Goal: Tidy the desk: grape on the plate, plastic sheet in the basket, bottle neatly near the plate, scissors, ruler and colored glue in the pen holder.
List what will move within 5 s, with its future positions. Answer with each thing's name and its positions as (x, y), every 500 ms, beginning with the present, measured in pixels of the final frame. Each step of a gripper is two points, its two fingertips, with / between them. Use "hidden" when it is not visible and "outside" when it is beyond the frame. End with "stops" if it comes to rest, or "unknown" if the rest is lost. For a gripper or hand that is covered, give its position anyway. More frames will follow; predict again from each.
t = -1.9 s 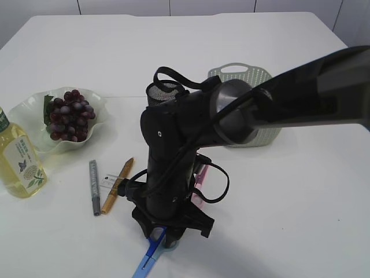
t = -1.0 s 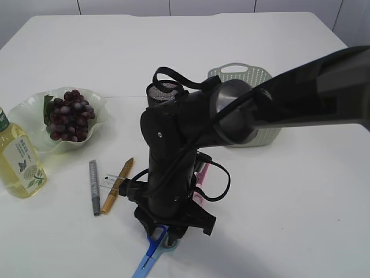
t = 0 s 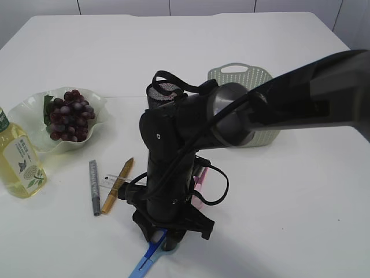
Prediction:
blue scissors: (150, 256) (155, 258) (164, 260) (178, 263) (186, 264) (185, 262) (182, 259) stops
robot's right gripper: (148, 241)/(166, 250) (148, 243)/(167, 249) (153, 252)/(173, 251) (168, 256)/(188, 251) (174, 254)/(185, 252) (173, 255)/(191, 251) (156, 230)/(175, 226) (162, 238)/(181, 233) (151, 253)/(171, 245) (151, 254)/(166, 247) (139, 259)/(175, 244)

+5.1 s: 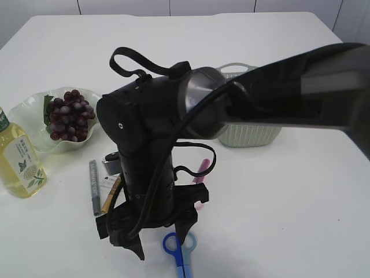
robot's right gripper: (140, 258)/(175, 243) (143, 246)/(177, 230) (113, 255)/(149, 235) (161, 166)/(193, 158) (173, 202)/(206, 193) (178, 216)/(209, 206) (165, 227)/(198, 221) (159, 228)/(194, 224) (161, 233)/(196, 224) (160, 250)/(195, 241) (159, 250)/(195, 242)

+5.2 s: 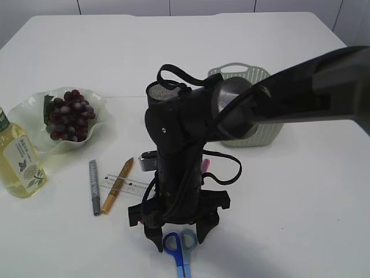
blue scissors: (182, 259) (182, 259) (182, 259) (182, 259) (183, 260) (184, 266) (182, 263) (172, 234) (161, 189) (150, 136) (146, 90)
robot's right gripper: (159, 250)/(195, 242) (160, 253)/(195, 245) (160, 253)/(195, 245) (160, 253)/(195, 245) (164, 252)/(192, 245) (162, 259)/(191, 252) (163, 257)/(193, 249) (150, 216)/(179, 206) (135, 161)/(162, 151) (122, 117)/(148, 106) (122, 56)/(147, 45)

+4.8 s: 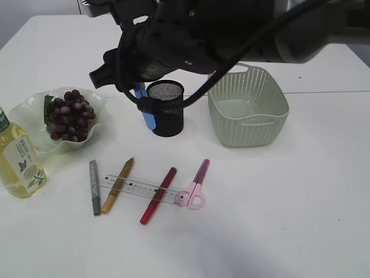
blue scissors: (143, 100) (150, 68) (156, 55) (158, 64) (159, 76) (159, 79) (160, 79) (162, 80) (162, 79) (163, 94) (165, 105)
robot's right gripper: (118, 69)/(144, 57) (130, 30)/(155, 21) (140, 29)/(161, 20) (142, 42)/(161, 33) (141, 49)/(160, 40) (143, 51)/(161, 43) (142, 51)/(162, 42) (146, 53)/(167, 45) (155, 56)/(178, 50) (151, 54)/(175, 49) (151, 65)/(177, 59)

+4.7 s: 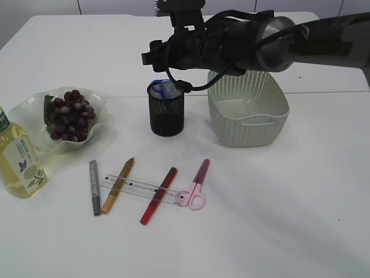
robot's right gripper: (151, 56)/(177, 51) (151, 65)/(177, 60) (149, 51)/(177, 47) (154, 51)/(178, 37) (175, 78)/(187, 51) (215, 105)/(229, 76) (201, 168)/(223, 143) (202, 169)/(233, 151) (215, 197)/(217, 164) (195, 154)/(188, 122) (196, 178)/(210, 150)

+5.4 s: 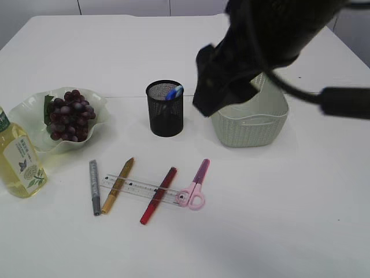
robot's right gripper: (205, 103)/(235, 76) outside outside outside outside outside outside outside outside (310, 99)/(347, 53) (261, 151)/(273, 108)

